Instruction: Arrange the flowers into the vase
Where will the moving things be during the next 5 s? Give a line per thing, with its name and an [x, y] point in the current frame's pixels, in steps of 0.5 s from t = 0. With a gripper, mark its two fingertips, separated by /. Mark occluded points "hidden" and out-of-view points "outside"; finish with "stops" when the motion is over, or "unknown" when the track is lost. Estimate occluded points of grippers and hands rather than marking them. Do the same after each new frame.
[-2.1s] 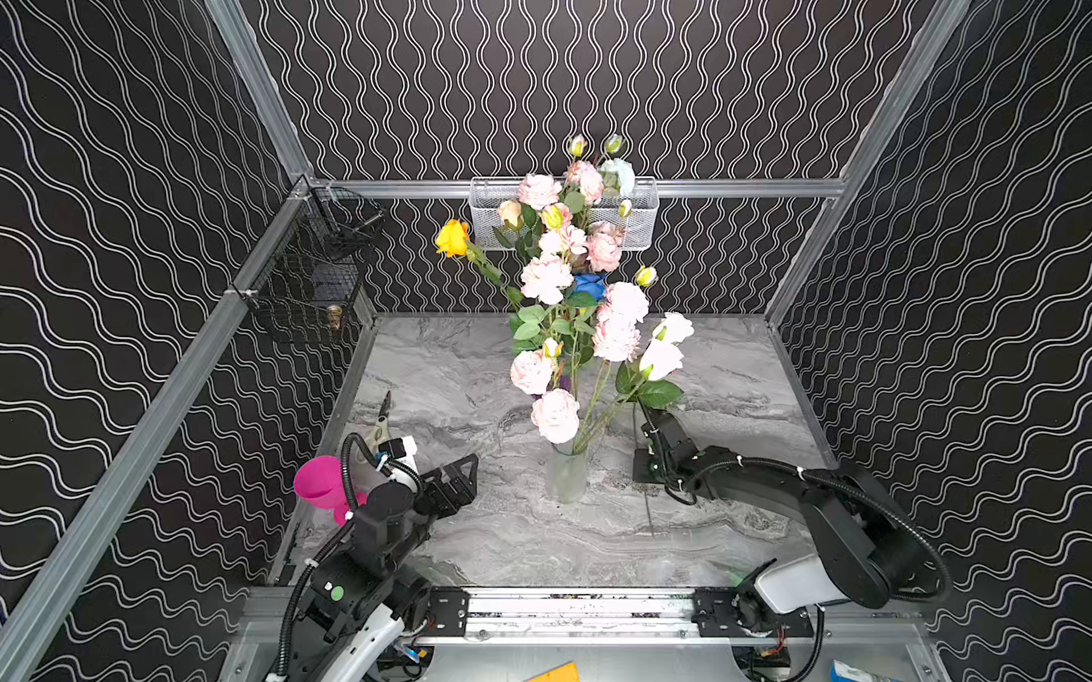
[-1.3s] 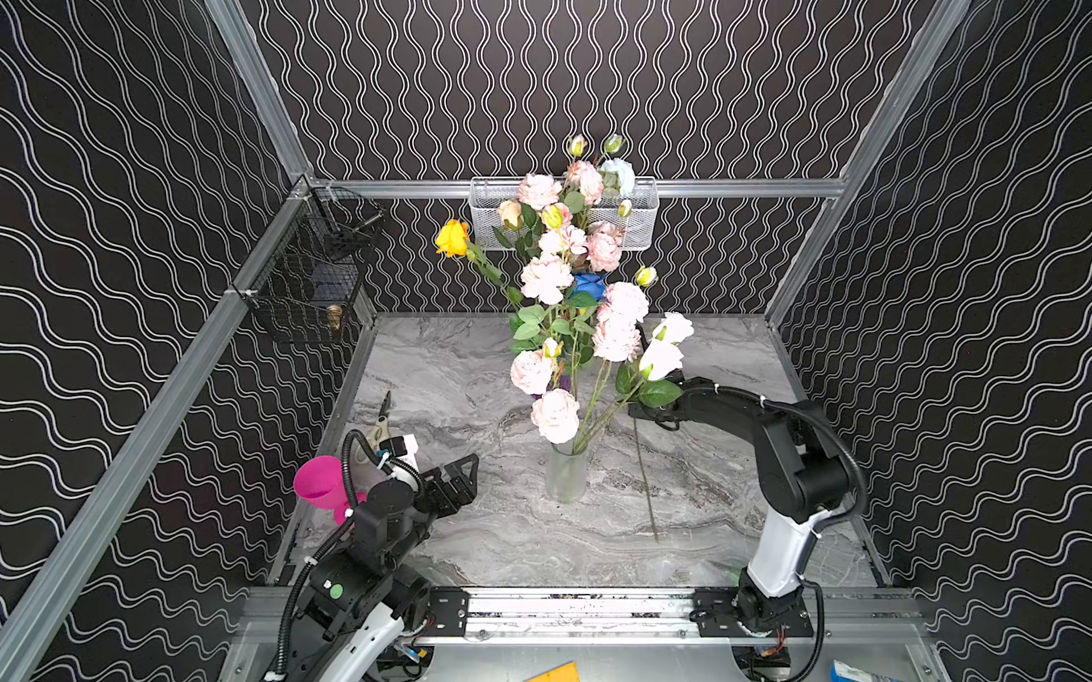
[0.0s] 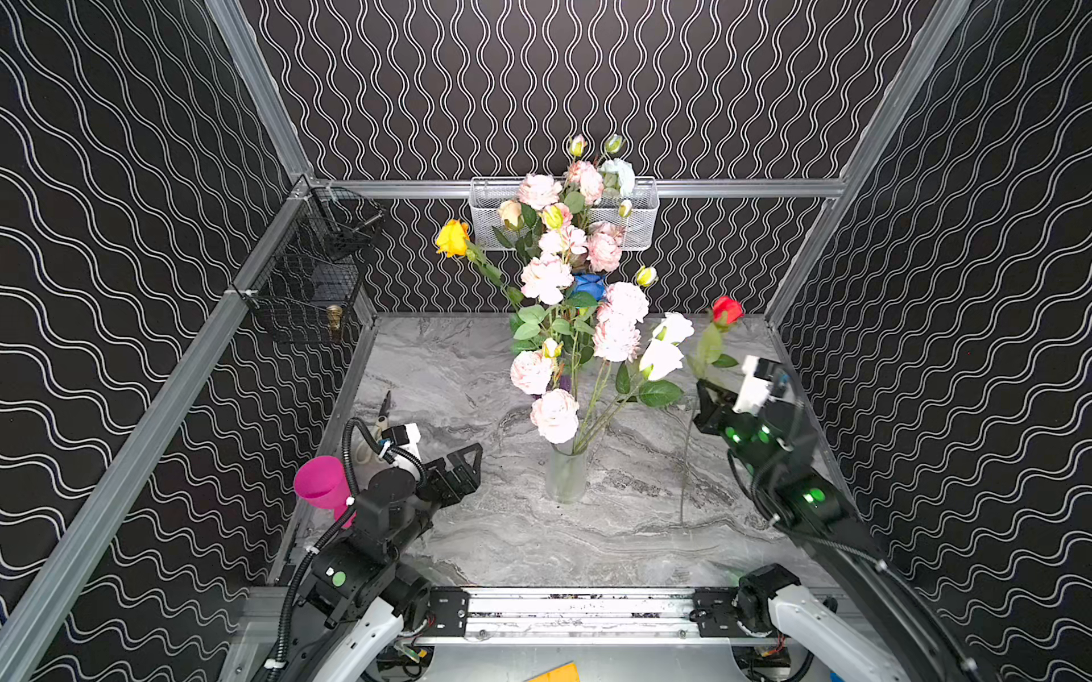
red rose with stem: [701, 392] [709, 368] [700, 346] [645, 332] [604, 332] [586, 354] [589, 390] [591, 410] [572, 464] [533, 484] [523, 480]
robot's left gripper: [445, 460]/[479, 447] [450, 453]/[482, 440] [449, 448]/[482, 436] [458, 448]/[490, 437] [452, 448]/[485, 438] [453, 451]/[486, 441] [454, 453]/[488, 442] [469, 455]/[502, 445] [482, 463]/[514, 456] [486, 454]/[518, 448] [451, 444]/[489, 431]
robot's right gripper: [699, 382]/[700, 382] [725, 360]/[725, 359] [697, 363]/[697, 363] [621, 365]/[621, 365] [602, 338]/[602, 337] [583, 363]/[586, 361] [578, 379]/[595, 366] [586, 374]/[611, 357] [635, 368]/[662, 355] [654, 364]/[683, 353] [712, 377]/[747, 373]

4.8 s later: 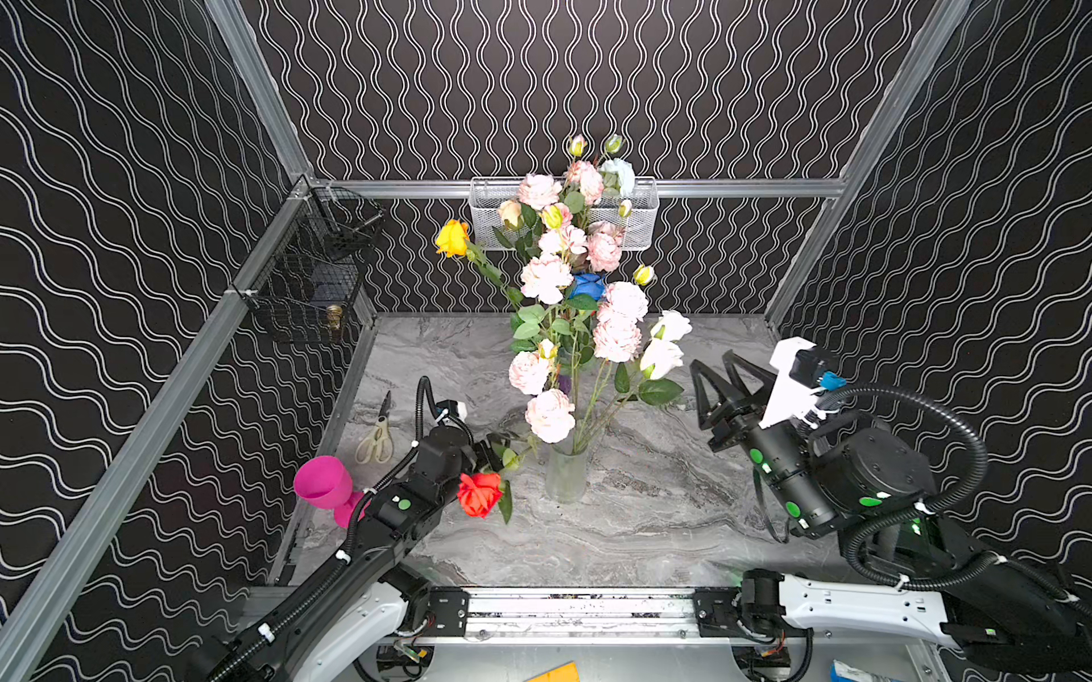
red rose with stem: [510, 472] [537, 489] [522, 481] stops
robot's left gripper: [474, 445]/[508, 436] [435, 441]/[477, 426] [429, 440]/[474, 428] [457, 415]/[500, 420] [457, 407]/[501, 414] [458, 407]/[502, 415] [463, 406]/[506, 415] [464, 406]/[507, 416] [467, 407]/[510, 417] [468, 406]/[511, 417] [460, 411]/[503, 423]
robot's right gripper: [692, 363]/[721, 355] [700, 396]/[753, 397] [684, 426]/[739, 431] [702, 438]/[760, 450] [693, 428]/[752, 438] [677, 410]/[743, 409] [715, 404]/[775, 399] [730, 396]/[791, 382] [750, 378]/[818, 355] [729, 385]/[804, 347] [730, 391]/[803, 351]

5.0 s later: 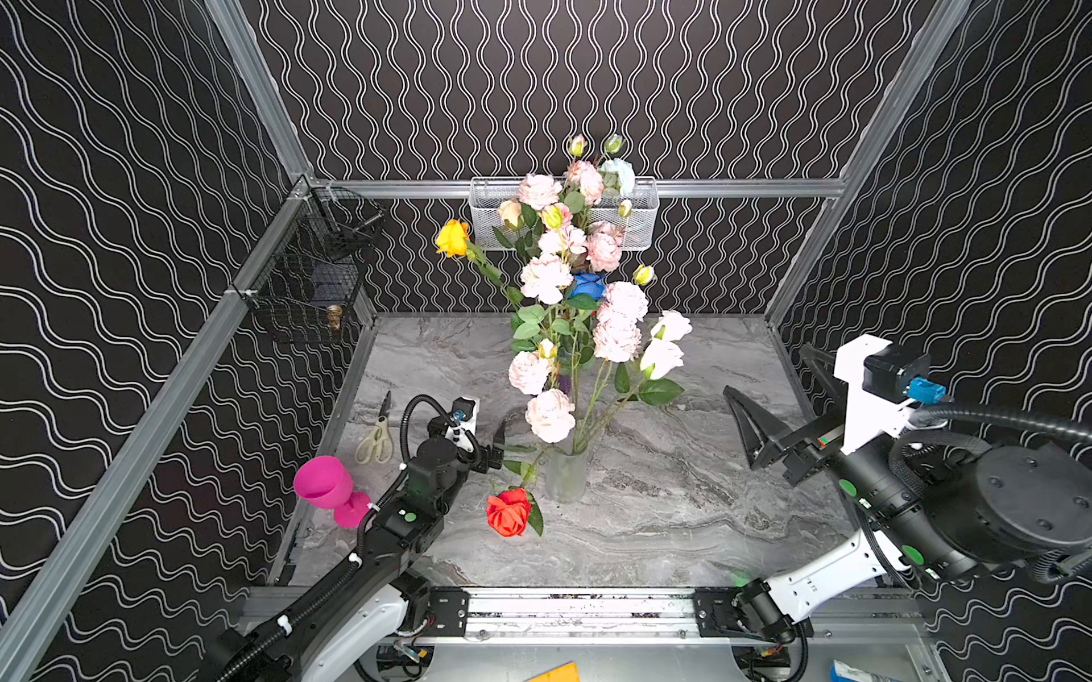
robot's left gripper: [460, 411]/[503, 423] [442, 415]/[485, 424] [442, 411]/[486, 419] [419, 411]/[461, 414] stops
robot's right gripper: [730, 391]/[803, 351] [744, 352]/[829, 322] [766, 337]/[851, 313] [760, 344]/[842, 317] [776, 355]/[851, 331] [747, 360]/[824, 331] [741, 360]/[819, 332] [733, 319]/[815, 306] [720, 311]/[788, 303] [730, 346]/[782, 351] [716, 386]/[760, 392]

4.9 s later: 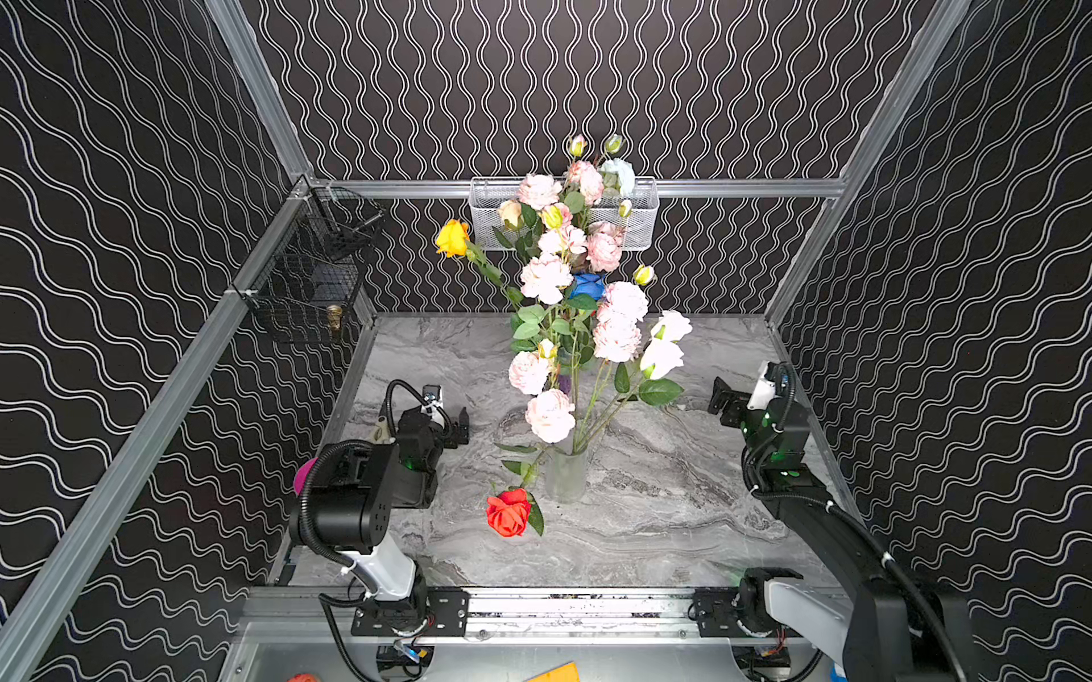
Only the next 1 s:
robot's right gripper: [719, 380]/[764, 387] [709, 415]/[752, 419] [712, 402]/[756, 408]

